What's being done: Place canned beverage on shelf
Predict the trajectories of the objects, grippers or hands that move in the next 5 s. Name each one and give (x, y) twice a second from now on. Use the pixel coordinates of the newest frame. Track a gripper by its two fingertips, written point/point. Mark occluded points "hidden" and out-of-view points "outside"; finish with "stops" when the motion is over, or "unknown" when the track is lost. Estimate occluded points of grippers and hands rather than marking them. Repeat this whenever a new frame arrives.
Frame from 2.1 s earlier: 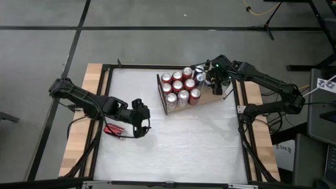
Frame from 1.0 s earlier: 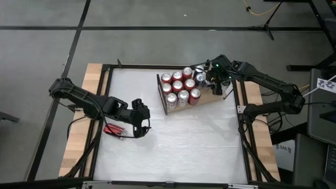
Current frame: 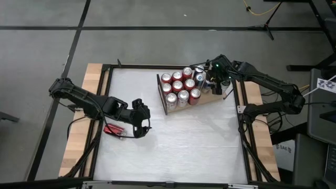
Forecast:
red soda can: (114, 130) (114, 130) (114, 130) (114, 130) (114, 130) (114, 130) hidden hidden hidden hidden (113, 143)
robot's left gripper: (150, 113)/(152, 127) (150, 113)/(152, 127) (150, 113)/(152, 127) (150, 113)/(152, 127) (149, 115)/(151, 129) (128, 124)/(136, 133) (116, 125)/(118, 139) (111, 122)/(109, 135) (113, 123)/(111, 136) (112, 126)/(112, 137) (107, 145)/(114, 151)
robot's right gripper: (208, 85)/(208, 76) (207, 82)/(208, 73) (207, 85)/(208, 75) (210, 81)/(212, 71) (209, 79)/(211, 69) (211, 74)/(214, 64) (207, 82)/(208, 72) (201, 95)/(200, 84) (199, 99)/(198, 87) stops

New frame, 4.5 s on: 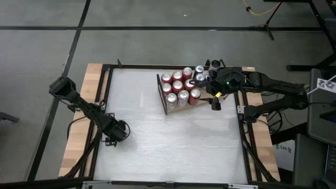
red soda can: hidden (113, 143) (125, 144) (130, 144) (132, 142) stops
robot's left gripper: (112, 126)/(112, 137) (107, 145)/(114, 151) (120, 149)/(131, 149) (124, 150)/(135, 150) (127, 147)/(138, 148) (127, 147)/(138, 148) (127, 147)/(138, 148) (127, 147)/(138, 148) (127, 147)/(138, 147) (128, 145)/(141, 145) (126, 137)/(138, 136)

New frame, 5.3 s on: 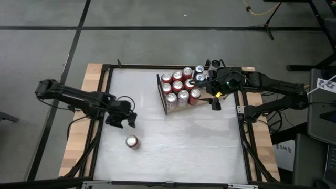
red soda can: (133, 142) (133, 142) (133, 142) (133, 142) (133, 142) (133, 142) (133, 142) (133, 142) (133, 142) (142, 139) (150, 135)
robot's left gripper: (124, 128)/(135, 128) (131, 121)/(137, 125) (133, 126)/(137, 136) (130, 130)/(136, 143) (128, 135)/(135, 147) (128, 134)/(136, 145) (129, 133)/(137, 145) (130, 134)/(138, 145) (127, 137)/(137, 147) (129, 138)/(138, 145) (140, 133)/(144, 142)

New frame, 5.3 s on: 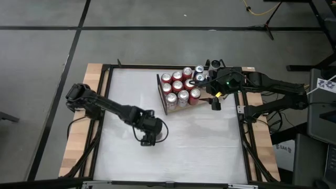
robot's left gripper: (154, 127)/(154, 137) (156, 125)/(151, 134) (157, 124)/(150, 134) (157, 122)/(151, 134) (152, 121)/(153, 135) (149, 122)/(158, 131) (150, 123)/(160, 131) (149, 125)/(160, 129) (151, 125)/(159, 129) (157, 126)/(158, 134) (146, 125)/(142, 134)

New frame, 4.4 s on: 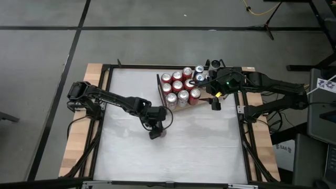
red soda can: (160, 130) (156, 129) (152, 129) (149, 129) (150, 129) (150, 129) stops
robot's left gripper: (157, 125)/(160, 133) (147, 124)/(143, 133) (149, 126)/(144, 135) (152, 123)/(147, 134) (153, 123)/(147, 134) (154, 121)/(149, 133) (155, 121)/(151, 133) (158, 122)/(154, 133) (157, 120)/(155, 132) (155, 120)/(154, 132) (154, 118)/(155, 130)

